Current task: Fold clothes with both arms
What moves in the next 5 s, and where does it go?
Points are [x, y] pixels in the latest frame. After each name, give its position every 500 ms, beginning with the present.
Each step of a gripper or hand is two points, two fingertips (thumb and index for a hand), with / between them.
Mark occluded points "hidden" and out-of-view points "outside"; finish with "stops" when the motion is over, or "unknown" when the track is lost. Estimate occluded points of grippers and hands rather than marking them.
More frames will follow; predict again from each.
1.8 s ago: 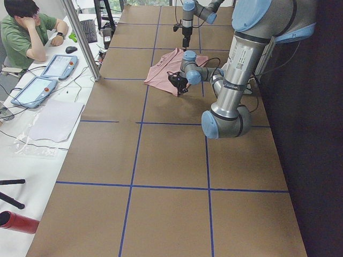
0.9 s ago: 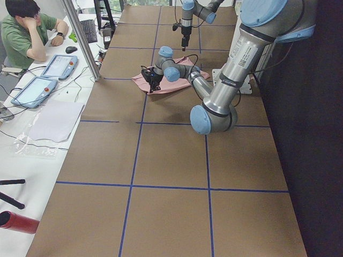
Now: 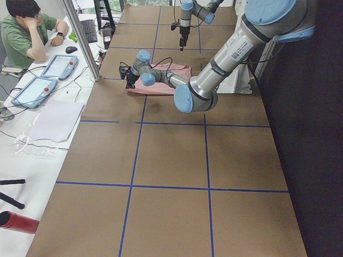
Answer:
robot's left gripper: [127, 88]/[127, 88] [128, 90]/[127, 86] [145, 91]/[141, 81] [176, 92]/[169, 83] [194, 94]/[186, 86] [198, 94]/[191, 88] [197, 94]/[190, 89] [194, 92]/[192, 90] [193, 88]/[192, 88] stops
robot's right gripper: [182, 51]/[185, 47] [181, 52]/[184, 47] [180, 52]/[183, 48] [179, 53]/[182, 48] [178, 52]/[181, 48] [178, 52]/[181, 48] [178, 52]/[181, 48] [178, 52]/[181, 48] [179, 54]/[182, 49] [180, 63]/[185, 58] [184, 68]/[189, 63]

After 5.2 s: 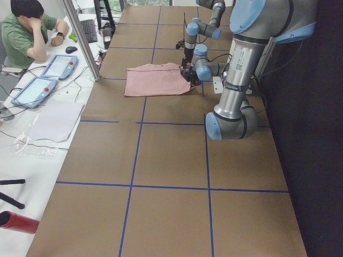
pink shirt: [159, 80] [159, 80] [159, 80] [159, 80] [159, 80] [159, 80] [161, 80] [168, 80] [170, 81] [166, 81] [162, 82]
robot's left gripper: [191, 87]/[191, 87] [191, 87]/[191, 86] [192, 87]/[191, 87] [192, 87]/[191, 87] [192, 87]/[192, 87] [192, 88]/[191, 87] [193, 86]/[192, 86] [203, 83]/[203, 83] [202, 80]/[202, 80] [182, 79]/[181, 79] [171, 83]/[171, 83]
robot's right gripper: [184, 69]/[189, 63] [185, 71]/[190, 66] [185, 71]/[189, 67] [186, 71]/[189, 68] [186, 71]/[188, 68] [186, 70]/[186, 69] [186, 68]/[186, 68] [194, 64]/[194, 64] [193, 63]/[194, 63] [175, 65]/[175, 65] [165, 66]/[165, 66]

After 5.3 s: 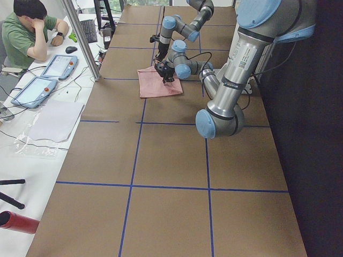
pink shirt: [159, 82] [156, 81] [153, 79] [150, 78] stops
hand on the left: [33, 21]/[32, 18] [33, 21]/[32, 18] [34, 21]/[33, 18] [34, 21]/[33, 18] [34, 21]/[33, 18] [34, 21]/[33, 18] [33, 21]/[32, 18] [31, 20]/[30, 17] [42, 24]/[42, 23] [57, 30]/[61, 33] [59, 31]/[64, 35]
robot's left gripper: [164, 82]/[164, 82] [141, 92]/[140, 89] [136, 98]/[131, 87] [130, 99]/[127, 87] [115, 116]/[117, 102] [112, 153]/[119, 138] [127, 186]/[138, 170] [125, 198]/[137, 182] [133, 183]/[142, 166] [143, 186]/[152, 169] [143, 187]/[152, 170]
robot's right gripper: [159, 65]/[159, 65] [140, 67]/[140, 67] [129, 64]/[134, 60] [125, 53]/[130, 48] [137, 27]/[139, 22] [161, 10]/[161, 5] [173, 5]/[172, 1] [173, 5]/[173, 1] [174, 5]/[173, 1] [173, 5]/[173, 1] [171, 6]/[172, 2]

